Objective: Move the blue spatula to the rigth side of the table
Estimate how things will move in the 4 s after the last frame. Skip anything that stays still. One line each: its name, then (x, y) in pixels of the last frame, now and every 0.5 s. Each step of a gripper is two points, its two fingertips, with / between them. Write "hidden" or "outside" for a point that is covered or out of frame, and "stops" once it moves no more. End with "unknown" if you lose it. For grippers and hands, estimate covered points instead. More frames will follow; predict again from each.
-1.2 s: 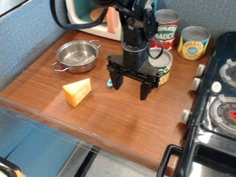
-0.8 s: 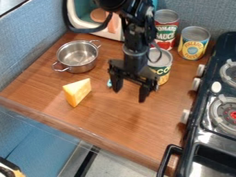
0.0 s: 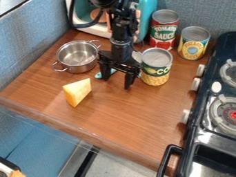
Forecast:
spoon with blue handle: (120, 65) (118, 64) (118, 64) (118, 64) (117, 64) (113, 60) (120, 57) (144, 92) (158, 107)
small steel pot: (77, 57) (77, 57) (77, 57) (73, 55) (71, 54) stops
black robot gripper: (105, 81)/(127, 89) (96, 75)/(118, 82) (91, 67)/(113, 74) (91, 68)/(111, 76) (94, 71)/(110, 77) (99, 73)/(108, 76) (103, 72)/(113, 76) (126, 107)/(137, 112) (141, 122)/(153, 126)

